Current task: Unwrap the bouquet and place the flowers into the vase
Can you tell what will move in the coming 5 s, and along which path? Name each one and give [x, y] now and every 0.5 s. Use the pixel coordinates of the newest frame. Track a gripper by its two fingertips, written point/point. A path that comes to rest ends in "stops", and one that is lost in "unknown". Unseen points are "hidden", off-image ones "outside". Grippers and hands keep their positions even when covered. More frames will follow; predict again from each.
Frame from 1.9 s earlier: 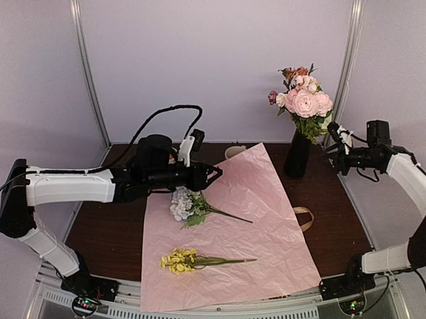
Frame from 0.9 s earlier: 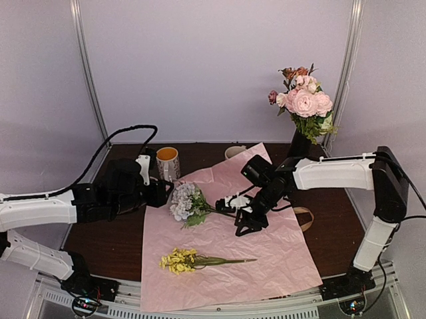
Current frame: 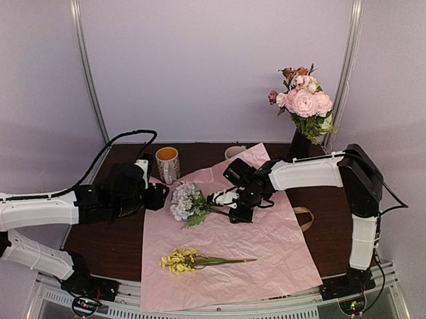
pale blue and white flower bunch: [196, 206] [195, 204] [204, 161] [208, 129] [210, 117] [214, 113] [220, 116] [224, 120] [226, 120] [226, 121] [234, 116]
robot's left gripper: [154, 188]/[168, 189] [157, 188]/[171, 189] [177, 180]/[188, 182] [201, 166]/[212, 169] [220, 150]/[226, 150] [230, 149]/[231, 149] [233, 156]/[233, 156] [235, 159]/[236, 159] [235, 161]/[236, 161] stops
robot's right gripper: [232, 222]/[234, 214] [234, 218]/[234, 216] [235, 196]/[235, 195] [228, 176]/[229, 176] [226, 164]/[226, 164] [227, 164]/[227, 164] [234, 135]/[233, 133] [227, 141]/[228, 140] [234, 147]/[238, 146] [223, 145]/[226, 144] [225, 142]/[225, 142]

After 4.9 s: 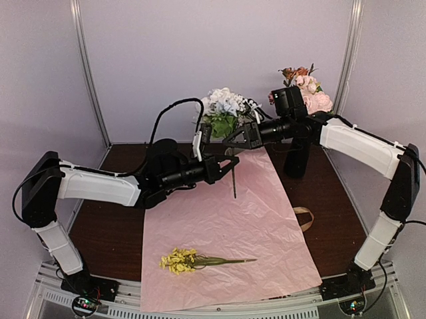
pale blue and white flower bunch: [226, 121] [256, 101] [295, 73] [337, 43] [365, 39] [380, 59] [390, 64] [397, 59] [378, 85] [357, 91] [351, 89]
robot's left gripper: [238, 160]/[238, 161] [235, 163]/[241, 166] [233, 163]/[239, 165] [233, 164]/[239, 167] [233, 165]/[239, 168] [231, 168]/[237, 171] [235, 169]/[240, 172] [234, 171]/[240, 174] [237, 169]/[242, 171] [237, 169]/[242, 172] [235, 174]/[241, 177]
robot's right gripper: [224, 143]/[225, 143] [244, 124]/[244, 124] [312, 89]/[313, 89] [325, 62]/[324, 62] [373, 34]/[373, 34] [372, 78]/[373, 78] [379, 63]/[379, 64] [386, 69]/[387, 69] [368, 107]/[369, 108] [346, 103]/[346, 103] [334, 102]/[334, 102]

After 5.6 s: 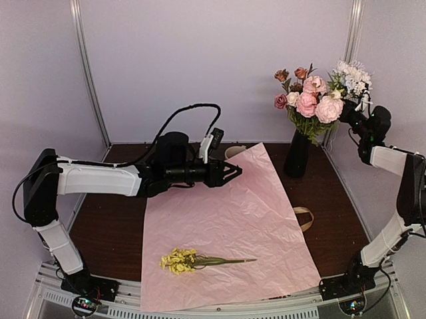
pale blue and white flower bunch: [347, 85] [345, 88] [344, 87] [342, 87] [339, 92] [338, 95] [339, 96] [338, 99] [334, 104] [339, 99] [341, 95]
robot's right gripper: [334, 96]/[334, 96] [328, 105]/[328, 105] [328, 103]/[329, 103] [329, 96]/[330, 96] [324, 103]/[325, 102] [325, 103]/[325, 103] [325, 108]/[326, 107] [325, 106]/[326, 106] [321, 113]/[322, 113] [323, 112]/[324, 112] [329, 101]/[330, 100]

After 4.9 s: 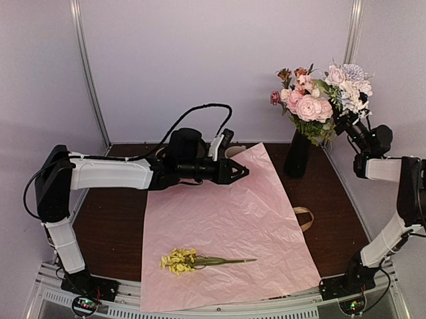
pale blue and white flower bunch: [343, 94] [341, 98] [340, 102] [346, 93] [352, 83] [332, 45] [310, 7] [288, 60] [269, 109] [270, 105] [273, 106]
robot's left gripper: [242, 171]/[248, 173] [242, 173]/[248, 174] [243, 173]/[249, 174] [242, 176]/[247, 178] [242, 172]/[247, 174] [240, 172]/[245, 173] [239, 173]/[244, 175] [231, 171]/[237, 173] [232, 176]/[238, 178] [235, 178]/[241, 180] [237, 172]/[244, 174]
robot's right gripper: [330, 100]/[331, 99] [323, 112]/[324, 112] [327, 110]/[328, 110] [340, 102]/[341, 101] [335, 102]/[335, 100] [308, 73]/[308, 73] [286, 15]/[286, 15] [264, 130]/[264, 128] [277, 120]/[277, 118] [275, 109]/[275, 108] [278, 114]/[278, 113]

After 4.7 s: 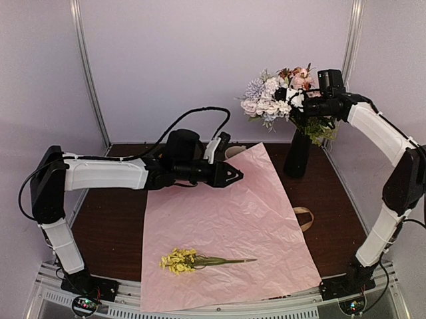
pale blue and white flower bunch: [272, 102] [274, 108] [276, 109] [278, 109] [281, 109] [285, 109] [290, 111] [292, 115] [291, 117] stops
robot's left gripper: [236, 175]/[242, 176] [237, 174]/[243, 176] [237, 175]/[243, 176] [237, 178]/[242, 180] [236, 180]/[242, 182] [236, 180]/[242, 182] [235, 182]/[241, 184] [233, 183]/[239, 185] [232, 182]/[238, 183] [228, 182]/[233, 184] [219, 189]/[225, 192]
robot's right gripper: [276, 111]/[276, 109] [277, 116]/[278, 115] [278, 118]/[278, 117] [283, 115]/[283, 113] [287, 114]/[288, 113] [289, 117]/[290, 116] [294, 120]/[295, 119] [295, 125]/[296, 124] [298, 126]/[307, 118] [300, 145]/[313, 130] [304, 175]/[317, 155]

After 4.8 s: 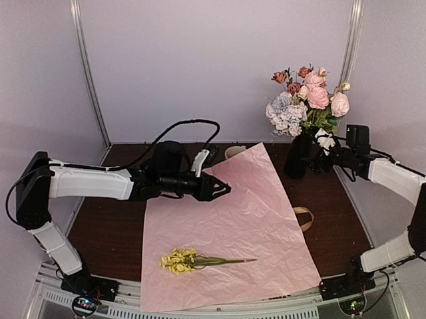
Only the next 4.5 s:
yellow flower bunch: [196, 261] [196, 261] [196, 261] [196, 261] [198, 238] [203, 193] [208, 147] [214, 123] stops
robot's left gripper: [224, 187]/[230, 190] [204, 203]/[209, 209] [174, 246]/[178, 255] [156, 240]/[163, 247] [147, 224]/[156, 228] [152, 201]/[161, 207] [200, 156]/[213, 162] [222, 143]/[231, 146] [229, 142]/[229, 142] [222, 142]/[223, 142]
robot's right gripper: [302, 160]/[316, 141] [310, 189]/[325, 170] [296, 219]/[298, 200] [245, 258]/[242, 245] [238, 264]/[237, 260] [231, 215]/[231, 214] [234, 170]/[234, 170] [238, 172]/[238, 171] [241, 174]/[242, 169] [287, 170]/[299, 161]

